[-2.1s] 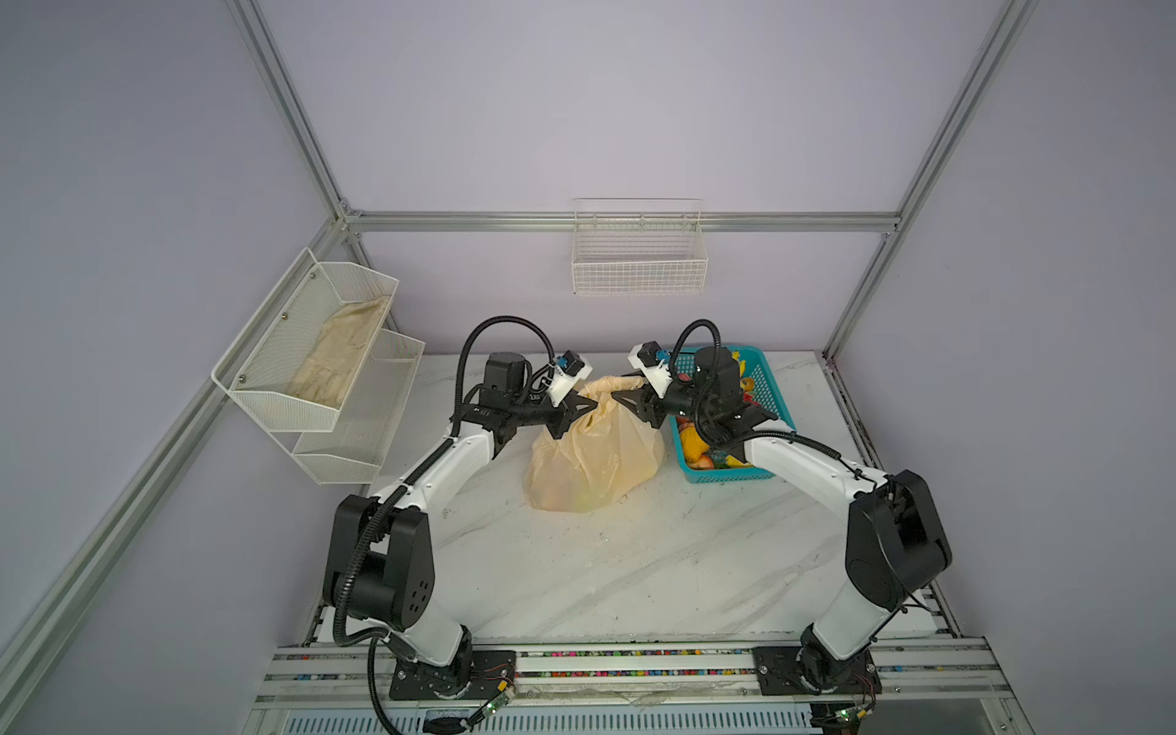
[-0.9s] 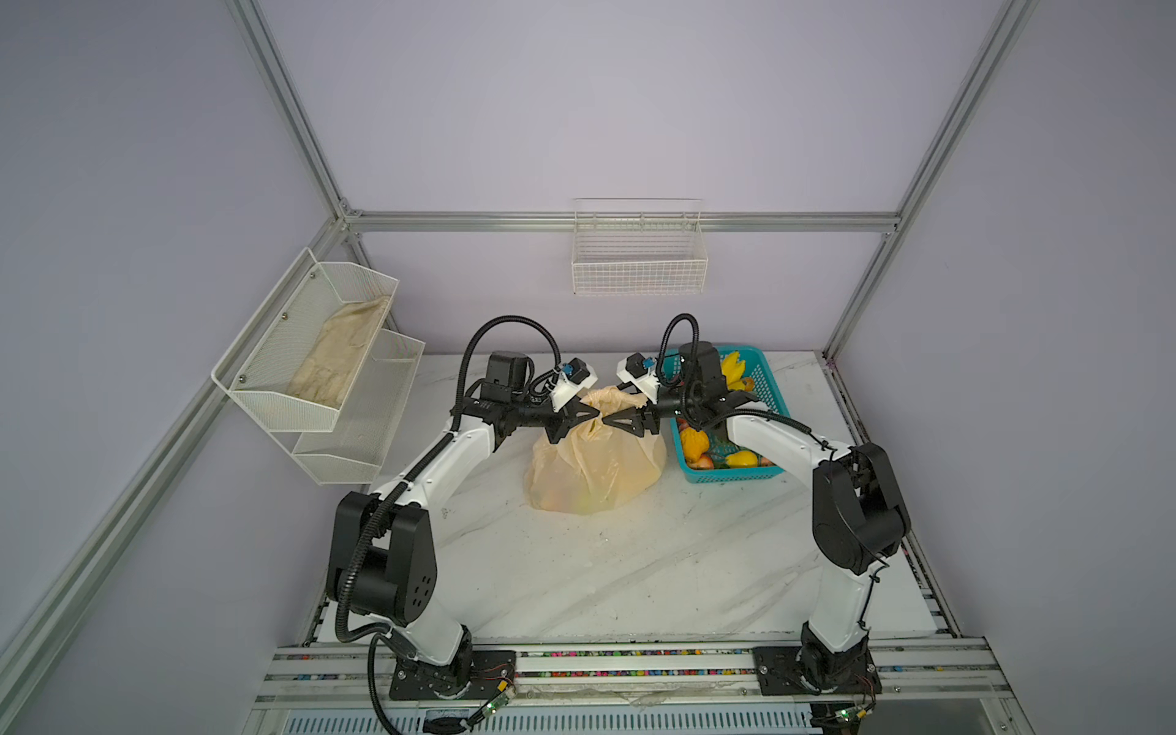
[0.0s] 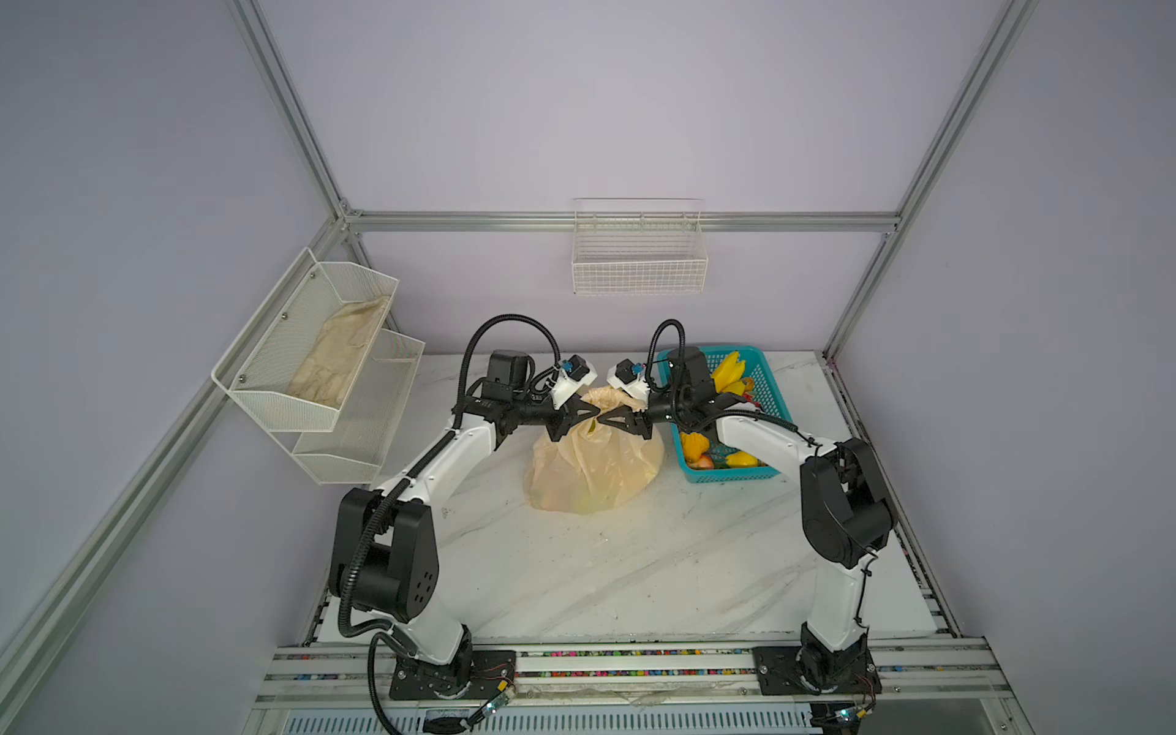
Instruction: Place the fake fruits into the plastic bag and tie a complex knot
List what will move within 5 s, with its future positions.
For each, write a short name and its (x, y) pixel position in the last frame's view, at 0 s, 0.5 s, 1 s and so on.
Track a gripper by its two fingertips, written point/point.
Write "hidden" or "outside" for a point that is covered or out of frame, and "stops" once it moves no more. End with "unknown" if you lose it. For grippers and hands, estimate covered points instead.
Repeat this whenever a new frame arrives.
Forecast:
robot's left gripper: (599, 409)/(599, 410) (591, 401)/(595, 408) (591, 397)/(591, 398) (602, 400)/(603, 401) (614, 412)/(615, 415) (609, 422)/(616, 437) (618, 428)/(624, 442) (608, 422)/(619, 444) (584, 404)/(599, 436) (609, 423)/(610, 425) (622, 426)/(629, 438)
robot's right gripper: (597, 419)/(598, 410) (599, 410)/(599, 409) (603, 395)/(603, 394) (597, 387)/(597, 387) (596, 389)/(596, 388) (601, 390)/(601, 390) (597, 393)/(598, 392) stops

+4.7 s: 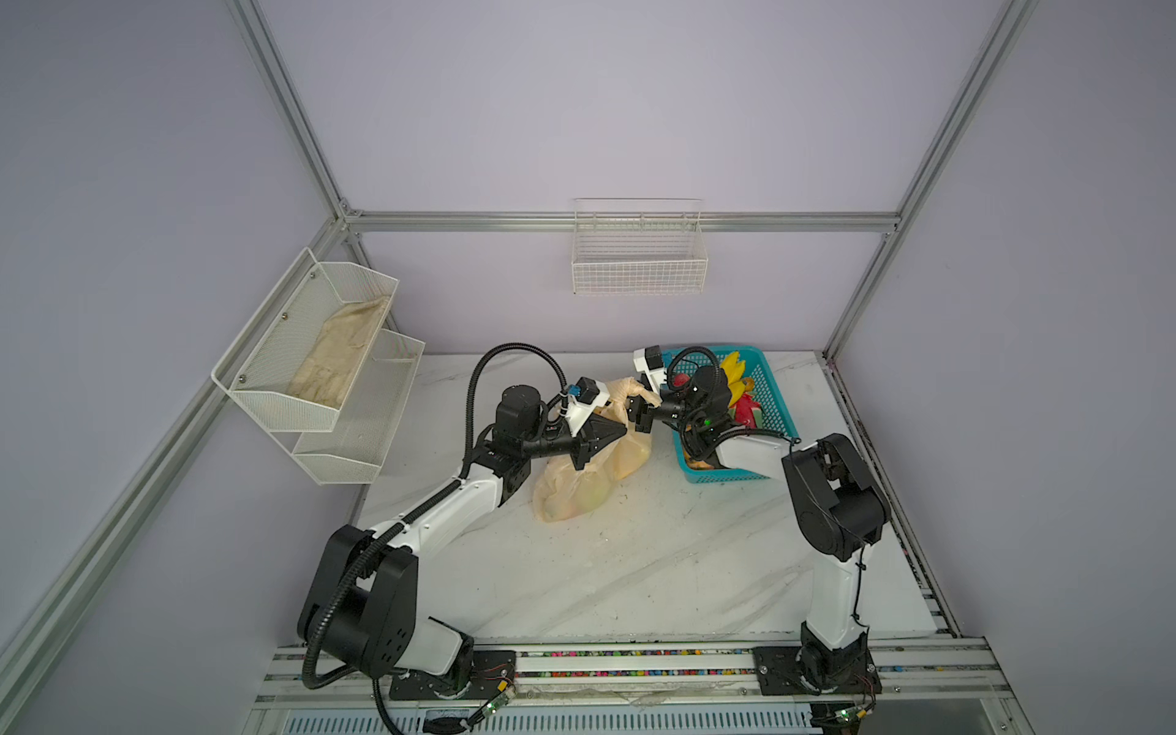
robot's left gripper: (623, 427)/(625, 430) (620, 426)/(630, 444) (599, 411)/(617, 442) (583, 410)/(595, 424) (586, 400)/(597, 409) (590, 391)/(601, 398) (598, 395)/(605, 399) (602, 394)/(602, 394) (596, 386)/(597, 387) (585, 380)/(586, 380) (582, 386)/(583, 387)

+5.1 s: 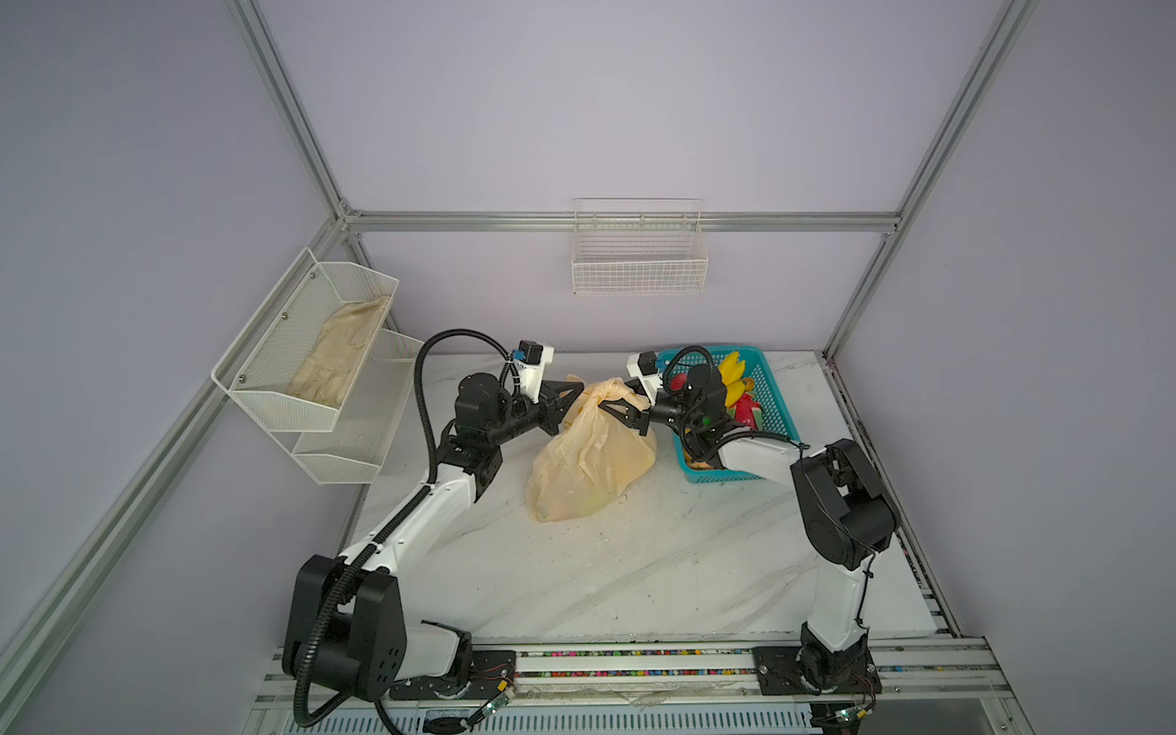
robot's right gripper: (597, 404)/(600, 394) (611, 407)/(630, 372) (632, 408)/(655, 368) (603, 396)/(622, 351) (601, 398)/(611, 363) (595, 398)/(601, 372) (589, 390)/(589, 389) stops

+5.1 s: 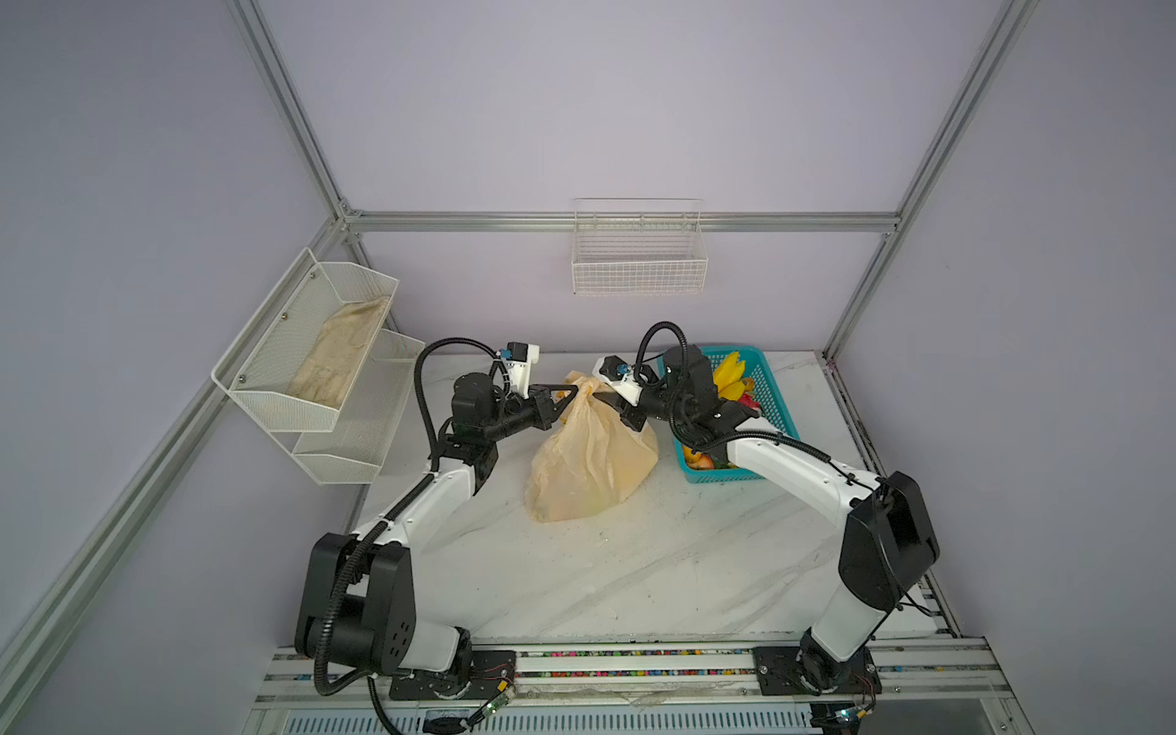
robot's left gripper: (576, 389)/(577, 389) (574, 385)/(575, 386) (574, 385)/(575, 386) (574, 385)/(575, 386) (574, 385)/(575, 386) (572, 385)/(573, 385) (561, 380)/(562, 380) (531, 396)/(532, 396) (516, 415)/(517, 415) (515, 422)/(516, 422) (474, 417)/(507, 411)
robot's right gripper: (593, 393)/(597, 383) (615, 421)/(632, 390) (617, 407)/(628, 391) (618, 394)/(623, 387) (621, 392)/(621, 391) (630, 402)/(630, 401) (646, 407)/(646, 407) (673, 436)/(673, 436) (675, 452)/(675, 452) (677, 454)/(677, 454) (703, 424)/(738, 415)

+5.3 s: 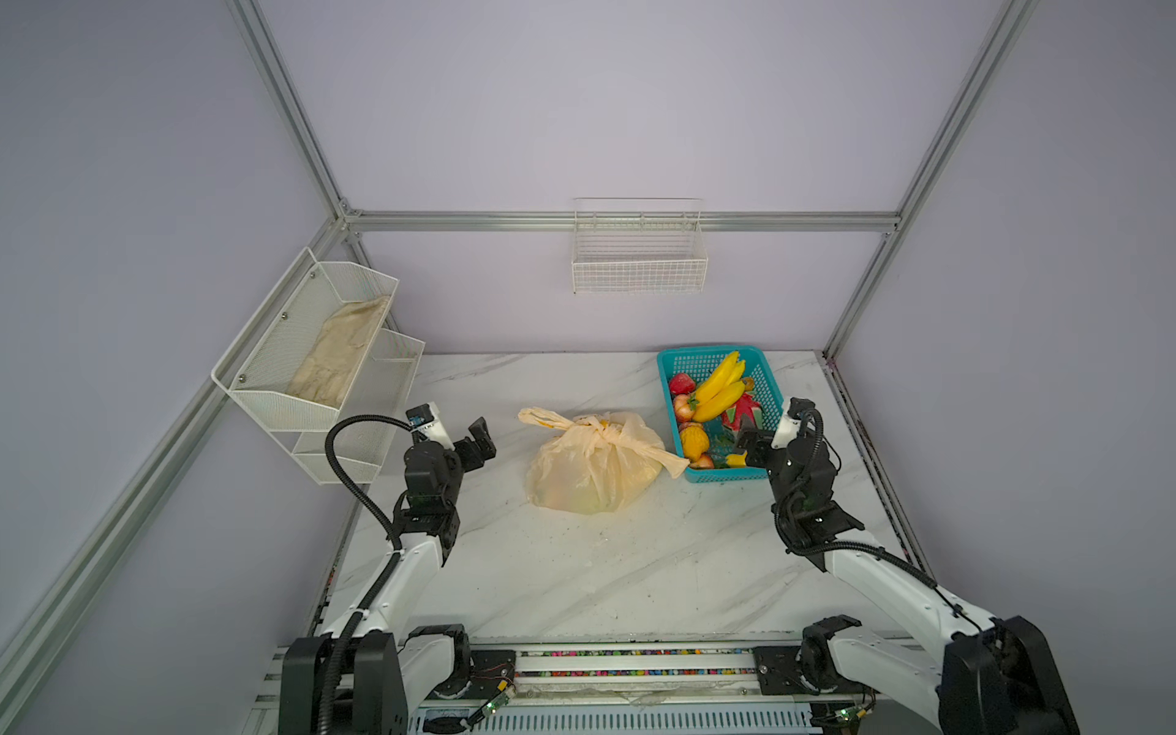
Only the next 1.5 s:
robot's left gripper: (440, 435)/(483, 421) (446, 435)/(491, 429) (452, 451)/(497, 450) (455, 450)/(498, 449)

